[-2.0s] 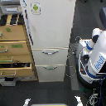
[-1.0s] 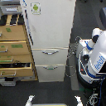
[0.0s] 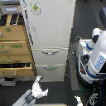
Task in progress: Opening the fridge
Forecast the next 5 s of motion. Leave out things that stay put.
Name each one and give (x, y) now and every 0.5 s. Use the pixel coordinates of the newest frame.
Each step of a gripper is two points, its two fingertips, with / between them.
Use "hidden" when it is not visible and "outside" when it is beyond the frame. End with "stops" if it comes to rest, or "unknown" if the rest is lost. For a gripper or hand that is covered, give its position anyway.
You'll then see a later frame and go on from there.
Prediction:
left gripper: (43, 77)/(48, 89) (44, 69)/(50, 79) (44, 60)/(50, 69) (40, 49)/(48, 56) (37, 38)/(45, 44) (35, 32)/(43, 36) (32, 31)/(41, 35) (30, 32)/(38, 35) (27, 32)/(36, 35) (27, 30)/(35, 32) (27, 29)/(35, 31)

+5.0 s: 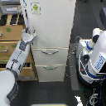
white fridge door: (49, 23) (49, 23) (49, 23) (49, 23) (49, 23) (49, 23) (48, 24) (47, 28) (53, 34) (63, 42) (81, 40)
left gripper: (27, 29)/(35, 31) (29, 34)/(35, 35) (30, 35)/(35, 36) (30, 35)/(34, 36) (30, 35)/(33, 36) (30, 35)/(32, 36) (29, 38)/(31, 39) (28, 44)/(30, 46) outside outside (21, 69)/(24, 79)

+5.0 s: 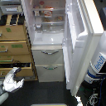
white fridge door: (81, 40) (85, 40) (87, 41) (89, 40) (89, 40) (89, 40) (89, 38) (91, 31) (92, 30) stops
left gripper: (21, 69)/(24, 79) (41, 61)/(45, 71) (60, 55)/(65, 65) (75, 53)/(80, 66) (79, 47)/(85, 60) (71, 34)/(78, 44) (89, 40)/(94, 51) (104, 42)/(104, 53) (104, 48)/(104, 59) (104, 54)/(104, 65) (99, 58)/(99, 71)

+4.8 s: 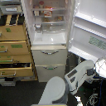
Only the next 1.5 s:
left gripper: (104, 57)/(104, 70) (87, 60)/(89, 73) (69, 63)/(73, 76) (57, 65)/(63, 78)

